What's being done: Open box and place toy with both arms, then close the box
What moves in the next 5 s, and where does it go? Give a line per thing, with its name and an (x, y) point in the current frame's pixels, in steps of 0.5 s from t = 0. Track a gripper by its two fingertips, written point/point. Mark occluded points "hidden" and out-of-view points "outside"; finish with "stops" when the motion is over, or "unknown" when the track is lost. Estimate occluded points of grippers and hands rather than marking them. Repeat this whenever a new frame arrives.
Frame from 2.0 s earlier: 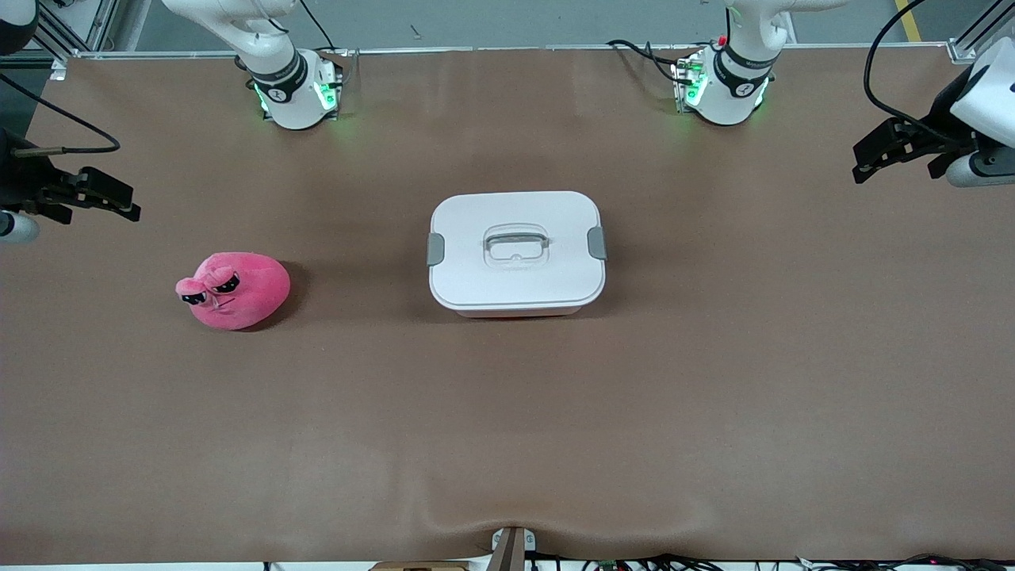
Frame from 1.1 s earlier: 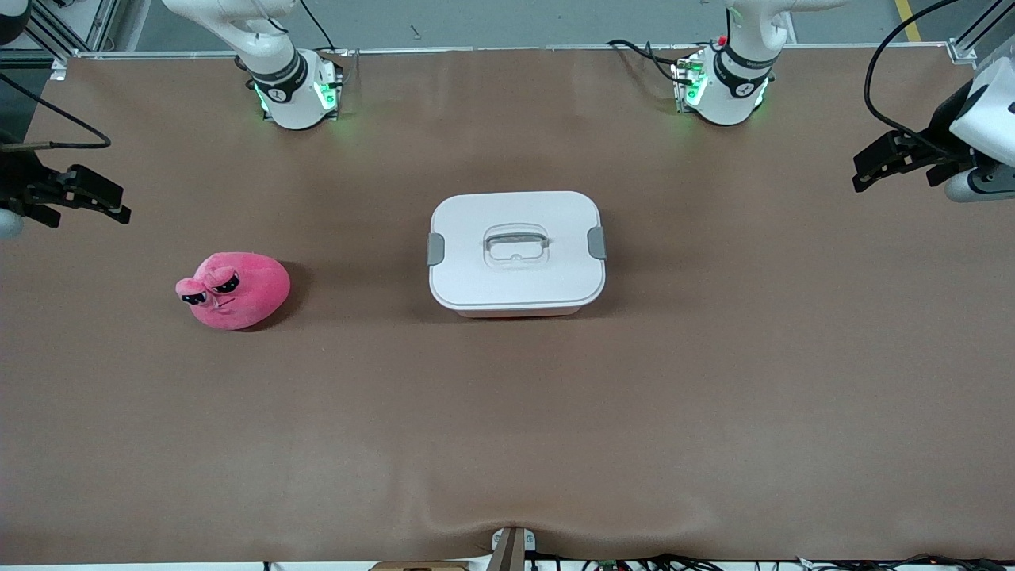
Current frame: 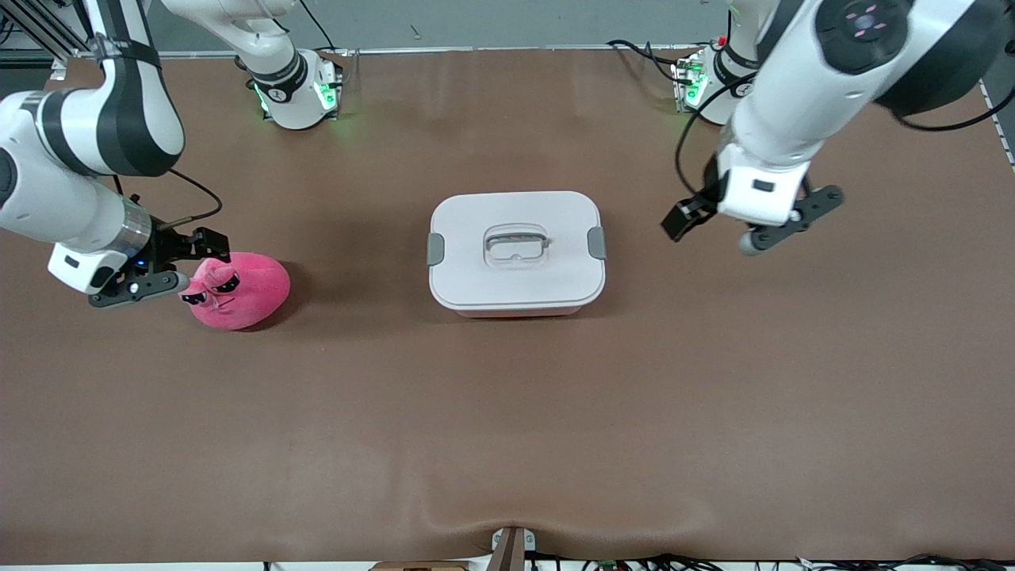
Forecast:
pink plush toy: (236, 290) (236, 290) (236, 290) (236, 293) (235, 296) (221, 288) (204, 276) (192, 267) (186, 262) (196, 250) (223, 237)
robot's left gripper: (672, 237)/(720, 209) (598, 241)/(636, 206) (556, 253)/(582, 211) (519, 263)/(537, 220) (515, 262)/(525, 219) (515, 264)/(519, 220) (514, 258)/(516, 231) (515, 250)/(515, 241) (515, 247)/(515, 244) (514, 247)/(514, 243) (524, 233)/(524, 230)
robot's right gripper: (175, 270)/(225, 257) (183, 274)/(231, 259) (194, 277)/(235, 263) (210, 276)/(224, 272) (198, 274)/(203, 273) (173, 268)/(176, 266) (158, 253)/(162, 251) (146, 242)/(150, 240) (139, 230)/(143, 227) (151, 217)/(155, 214) (177, 204)/(181, 201)

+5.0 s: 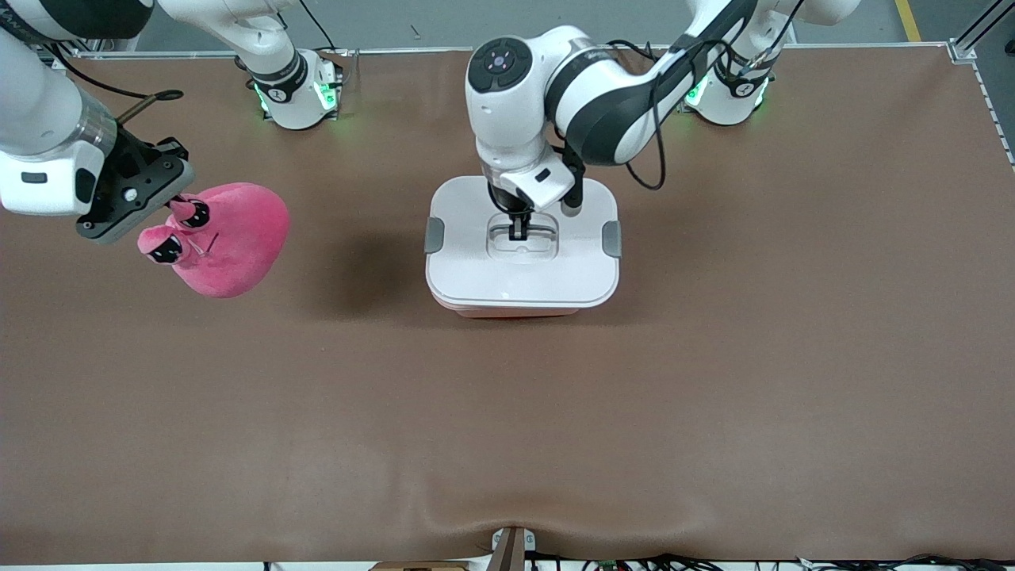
pink plush toy: (220, 238) (296, 224) (362, 219) (422, 220) (481, 220) (474, 237) (469, 246) (474, 247) (513, 255) (530, 257) (530, 257)
white box lid with handle: (522, 241) (594, 268) (650, 284) (695, 292) (741, 301) (739, 300) (734, 298) (728, 296) (719, 292) (696, 282) (653, 276)
robot's left gripper: (523, 234)/(523, 230) (590, 258)/(590, 254) (689, 280)/(689, 275) (761, 296)/(761, 292) (759, 301)/(759, 297) (752, 299)/(753, 295) (748, 298)/(749, 293) (745, 296)/(745, 292) (737, 292)/(738, 288) (709, 282)/(709, 278) (664, 275)/(664, 271)
robot's right gripper: (177, 204)/(181, 201) (244, 190)/(248, 186) (360, 170)/(361, 166) (446, 158)/(446, 154) (470, 186)/(469, 182) (466, 198)/(466, 195) (464, 210)/(463, 207) (463, 210)/(462, 207) (462, 222)/(458, 200) (452, 236)/(450, 192) (360, 269)/(378, 221)

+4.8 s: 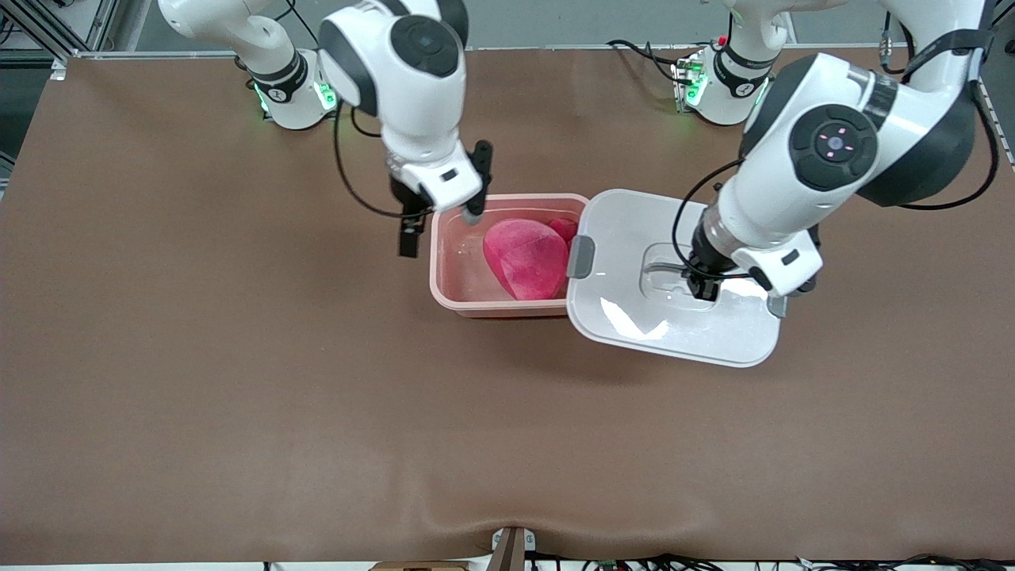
white box lid with handle: (677, 278) (624, 274) (594, 271) (564, 268) (560, 266) (569, 275) (556, 268) (542, 259) (532, 252) (526, 254) (521, 255)
robot's left gripper: (687, 276)/(688, 272) (629, 272)/(629, 268) (586, 266)/(585, 262) (568, 260)/(568, 256) (565, 258)/(564, 254) (573, 269)/(572, 265) (561, 263)/(561, 259) (545, 252)/(544, 248) (535, 244)/(534, 241) (525, 246)/(525, 243) (519, 247)/(519, 244)
robot's right gripper: (410, 253)/(419, 207) (300, 281)/(328, 233) (173, 269)/(224, 225) (79, 262)/(144, 231) (21, 235)/(89, 225) (9, 226)/(73, 221) (26, 223)/(86, 224) (36, 224)/(95, 226) (42, 225)/(102, 226) (50, 227)/(110, 226) (54, 228)/(114, 228)

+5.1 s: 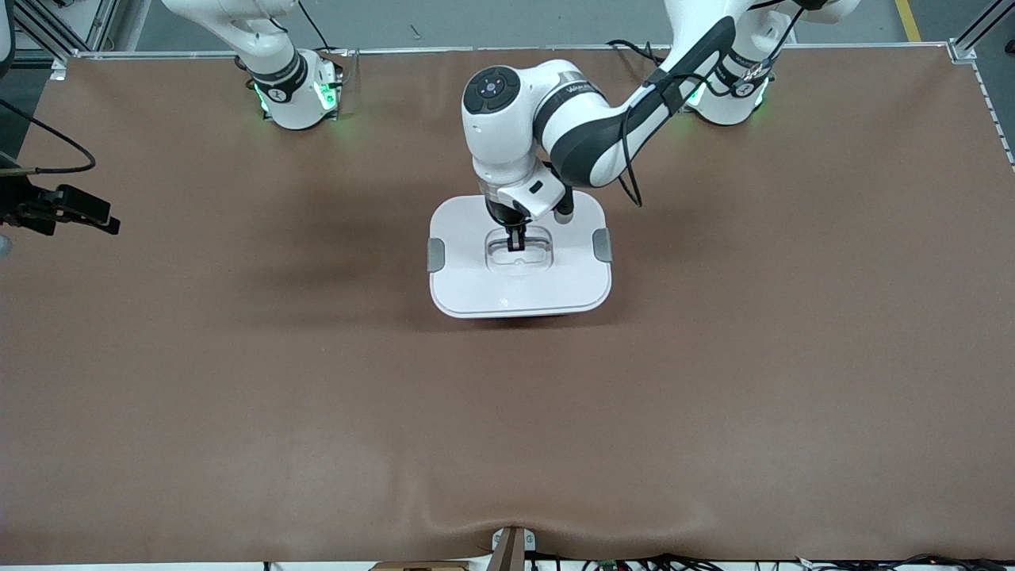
robot's left gripper: (518, 246)/(518, 243) (518, 240)/(518, 237) (514, 243)/(514, 239) (514, 244)/(514, 241) (515, 243)/(515, 240) (521, 250)/(521, 226) (570, 243)/(578, 194) (694, 270)/(720, 220) (794, 263)/(841, 222) (869, 239)/(933, 211) (915, 190)/(987, 174)
robot's right gripper: (54, 228)/(114, 228) (51, 229)/(112, 228) (52, 225)/(113, 225) (51, 220)/(112, 219) (53, 216)/(114, 215) (52, 213)/(113, 212) (55, 213)/(118, 210) (61, 212)/(124, 208) (56, 200)/(120, 196) stops

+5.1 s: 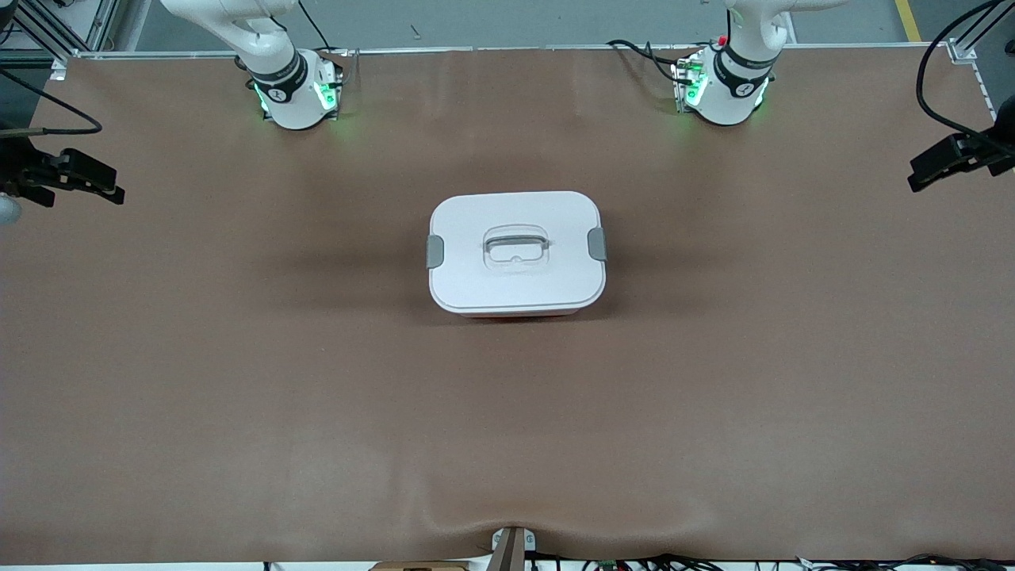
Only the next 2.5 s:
robot's left gripper: (913, 186)/(986, 171) (913, 160)/(986, 145) (913, 163)/(986, 150) (893, 169)/(962, 160) (879, 172)/(947, 165) (854, 167)/(923, 162)

